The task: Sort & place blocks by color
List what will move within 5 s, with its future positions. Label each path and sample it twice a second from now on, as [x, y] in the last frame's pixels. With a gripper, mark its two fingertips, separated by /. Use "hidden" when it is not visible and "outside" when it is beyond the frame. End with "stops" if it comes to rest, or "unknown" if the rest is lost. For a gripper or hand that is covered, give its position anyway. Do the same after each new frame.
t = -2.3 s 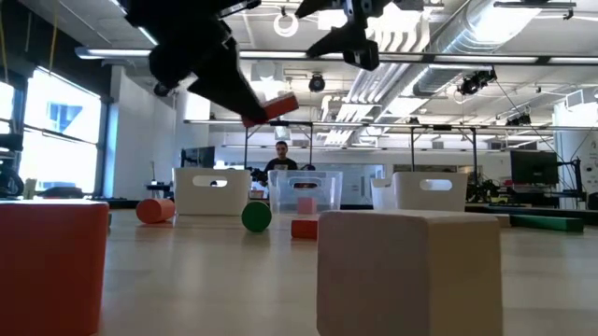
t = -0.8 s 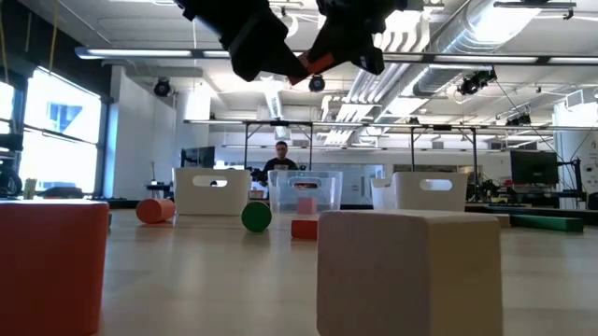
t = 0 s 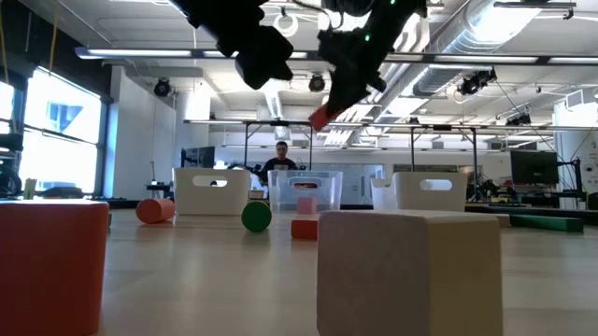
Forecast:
red rectangular block: [327, 113] [321, 142] [315, 172] [322, 191] [328, 196] stops
robot's left gripper: [281, 60]/[292, 74] [267, 74]/[278, 87] [240, 116]/[248, 124] [207, 125]/[214, 134] [169, 117]/[177, 124] [134, 129]/[139, 134] [120, 127]/[125, 133] [122, 127]/[128, 132] [125, 126]/[130, 131] [129, 126]/[135, 131] [132, 125]/[139, 130]
robot's right gripper: [327, 118]/[329, 119] [314, 152]/[316, 152] [313, 153]/[319, 154] [303, 131]/[313, 136] [289, 103]/[301, 118] [276, 82]/[290, 101] [263, 114]/[282, 132] [258, 153]/[283, 169] [245, 163]/[271, 179] [242, 195]/[269, 208] [252, 218]/[280, 228]

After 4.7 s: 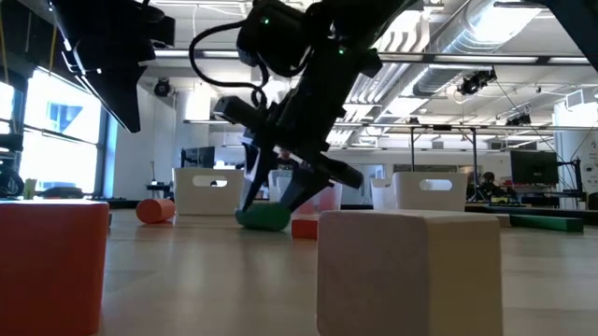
green cylinder block: [263, 217] [266, 216] [257, 197] [240, 156] [241, 122] [229, 105] [219, 97] [213, 92] [205, 86] [204, 78] [206, 74]
robot's left gripper: [130, 125]/[137, 130] [133, 125]/[139, 130] [128, 127]/[134, 132] [130, 128]/[135, 135] [163, 111]/[168, 110] [188, 92]/[184, 80] [194, 84]/[186, 70] [193, 83]/[183, 67] [198, 83]/[186, 64] [199, 85]/[189, 69] [205, 82]/[196, 69]
robot's right gripper: [244, 210]/[272, 222] [261, 222]/[283, 229] [263, 217]/[276, 220] [239, 144]/[249, 148] [244, 121]/[250, 127] [229, 105]/[233, 113] [215, 95]/[220, 104] [210, 90]/[215, 100] [202, 84]/[208, 95] [200, 69]/[207, 79] [203, 70]/[209, 81]

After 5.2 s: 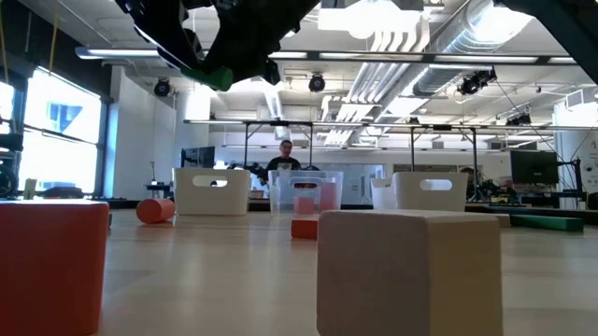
green cylinder block: [206, 74] [208, 74] [207, 78] [204, 95] [207, 119] [208, 142] [209, 161] [210, 174] [211, 182] hidden hidden
robot's left gripper: [206, 82]/[199, 72] [205, 79]/[200, 74] [205, 80]/[202, 75] [198, 95]/[197, 93] [201, 119]/[203, 121] [201, 136]/[204, 138] [202, 154]/[207, 156] [203, 166]/[209, 168] [202, 164]/[213, 168] [206, 151]/[217, 153] [225, 145]/[236, 141]
robot's right gripper: [203, 71]/[209, 81] [204, 71]/[210, 82] [204, 76]/[217, 90] [219, 89]/[234, 104] [227, 97]/[244, 110] [222, 93]/[240, 106] [219, 89]/[238, 103] [215, 83]/[234, 97] [207, 70]/[229, 89] [202, 59]/[227, 80] [200, 38]/[225, 65]

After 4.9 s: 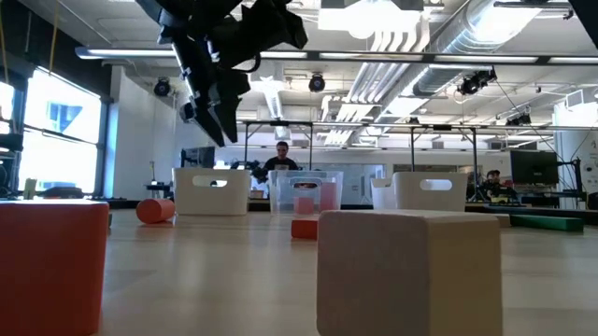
robot's left gripper: [223, 145]/[234, 142] [237, 136]/[244, 129] [231, 126]/[234, 114] [213, 116]/[211, 104] [180, 114]/[172, 101] [151, 112]/[138, 101] [126, 111]/[109, 100] [126, 111]/[112, 101] [134, 110]/[121, 102] [149, 108]/[139, 104] [170, 112]/[166, 113]
robot's right gripper: [196, 40]/[223, 66] [267, 57]/[281, 78] [326, 80]/[327, 92] [434, 167]/[414, 153] [485, 180]/[461, 158] [480, 145]/[470, 128] [433, 139]/[415, 138] [419, 171]/[383, 167] [415, 216]/[377, 209] [412, 241]/[391, 237] [401, 231]/[391, 228]

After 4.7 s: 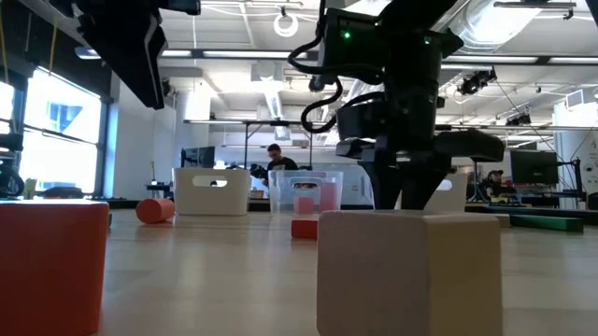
robot's left gripper: [161, 108]/[154, 107] [174, 112]/[171, 113] [182, 107]/[182, 111] [187, 104]/[186, 110] [187, 104]/[186, 110] [185, 106]/[183, 111] [184, 106]/[182, 111] [180, 109]/[177, 113] [165, 113]/[169, 115] [142, 115]/[148, 119] [134, 117]/[136, 121]
robot's right gripper: [403, 241]/[390, 237] [381, 213]/[374, 208] [385, 175]/[382, 169] [381, 144]/[383, 138] [406, 158]/[410, 153] [393, 173]/[400, 170] [394, 173]/[405, 168] [386, 168]/[395, 163] [363, 143]/[371, 139] [377, 141]/[384, 137] [382, 136]/[388, 131]

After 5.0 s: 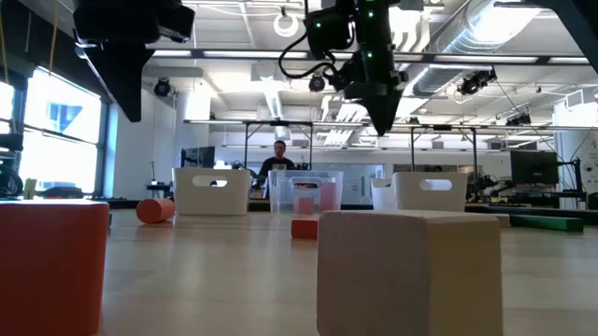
flat green block: [80, 221] [80, 221] [80, 221] [80, 221] [80, 221] [80, 221] [82, 221] [84, 221] [86, 221] [94, 221] [96, 221]
robot's left gripper: [134, 117]/[136, 121] [121, 116]/[121, 121] [66, 130]/[50, 136] [31, 134]/[49, 135] [62, 136]/[103, 128] [74, 170]/[117, 167] [74, 192]/[117, 194] [66, 205]/[107, 213] [66, 224]/[102, 235] [87, 227]/[94, 232] [91, 229]/[97, 234]
robot's right gripper: [382, 136]/[388, 131] [388, 125]/[393, 119] [395, 110]/[397, 105] [413, 95]/[417, 93] [402, 94]/[408, 92] [397, 93]/[404, 93] [397, 93]/[403, 93] [393, 93]/[400, 93] [395, 92]/[401, 93] [391, 91]/[397, 92] [373, 85]/[382, 87]

